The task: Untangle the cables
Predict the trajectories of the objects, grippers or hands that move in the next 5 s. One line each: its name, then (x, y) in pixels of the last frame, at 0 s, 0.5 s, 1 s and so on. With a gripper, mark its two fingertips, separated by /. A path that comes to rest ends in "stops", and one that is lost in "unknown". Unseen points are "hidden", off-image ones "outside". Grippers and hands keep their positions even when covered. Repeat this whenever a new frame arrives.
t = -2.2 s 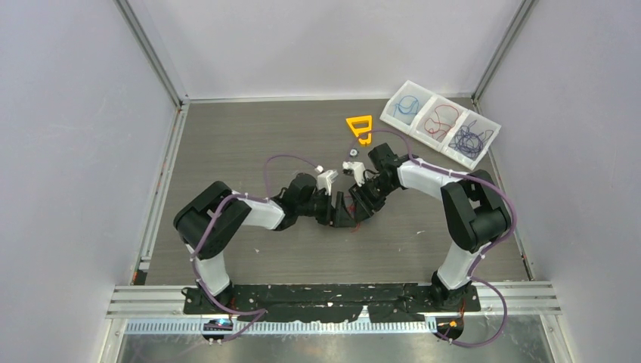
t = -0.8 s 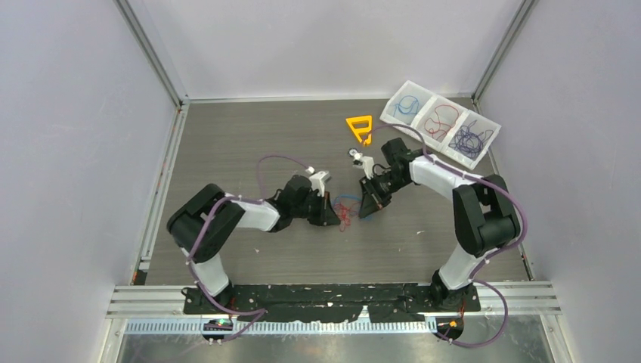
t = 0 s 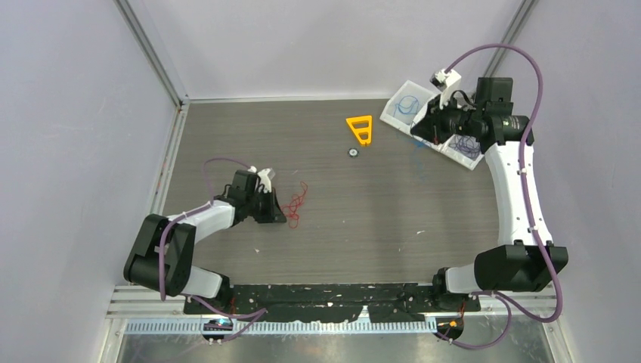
red cable: (295, 206) (302, 200) (307, 197) (307, 197) (311, 198) (330, 201) (333, 204) (330, 209) (330, 210) (330, 195) (336, 189)
blue cable: (420, 158) (417, 112) (413, 84) (409, 98) (406, 109) hidden (406, 110) stops
robot's left gripper: (285, 219)/(285, 219) (297, 208)/(298, 208) (299, 207)/(299, 207) (299, 205)/(299, 205) (300, 205)/(300, 205) (324, 202)/(325, 203) (323, 205)/(323, 205) (308, 212)/(318, 219) (314, 218)/(323, 220) (304, 202)/(304, 202) (280, 203)/(281, 203)
robot's right gripper: (412, 131)/(413, 130) (422, 79)/(423, 79) (417, 51)/(418, 51) (410, 83)/(411, 83) (398, 101)/(415, 100) (381, 132)/(397, 124) (348, 199)/(360, 195) (352, 202)/(352, 202) (351, 202)/(352, 202) (375, 190)/(376, 190) (413, 177)/(413, 177)

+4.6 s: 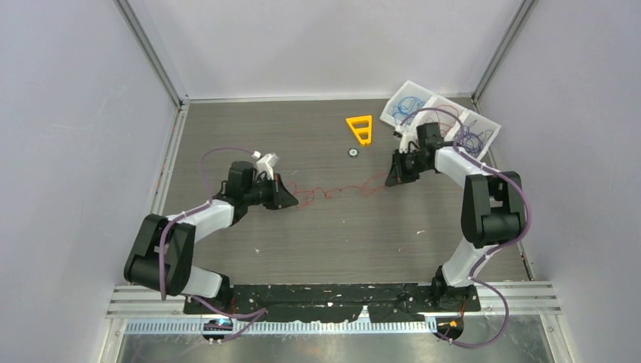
red cable: (330, 192) (338, 188) (344, 186) (350, 194) (356, 198) (361, 200) (379, 175) (405, 117) (431, 102) (441, 104) (443, 104)
robot's left gripper: (296, 201)/(297, 201) (283, 203)/(284, 203) (341, 179)/(342, 179) (348, 183)/(349, 184) (350, 187)/(350, 188) (351, 189)/(351, 189) (330, 181)/(338, 191) (314, 175)/(328, 186) (311, 175)/(325, 186) (306, 174)/(321, 184) (303, 174)/(318, 184)
robot's right gripper: (386, 185)/(387, 184) (412, 174)/(413, 174) (363, 179)/(363, 178) (350, 183)/(351, 181) (347, 183)/(349, 179) (346, 180)/(347, 180) (365, 153)/(366, 152) (405, 88)/(406, 88) (432, 51)/(433, 51) (444, 62)/(445, 62) (453, 61)/(454, 61)

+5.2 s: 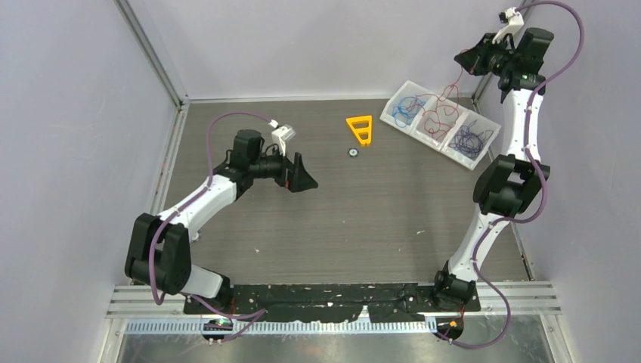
red cable: (445, 104) (446, 103) (449, 104) (456, 109) (445, 114) (438, 120) stops
robot's left gripper: (303, 174)/(318, 184) (301, 177)/(316, 186) (301, 177)/(316, 186) (302, 179)/(317, 186) (302, 179)/(317, 187) (300, 180)/(315, 187) (299, 182)/(314, 188) (297, 184)/(313, 191) (296, 185)/(311, 192) (292, 186)/(309, 194) (244, 165)/(267, 170)
robot's right gripper: (456, 58)/(456, 58) (457, 56)/(458, 56) (462, 58)/(463, 58) (465, 58)/(466, 58) (448, 70)/(448, 70) (433, 97)/(433, 97) (437, 124)/(438, 124) (431, 122)/(432, 121) (427, 126)/(434, 124) (430, 116)/(444, 110) (441, 124)/(468, 117)

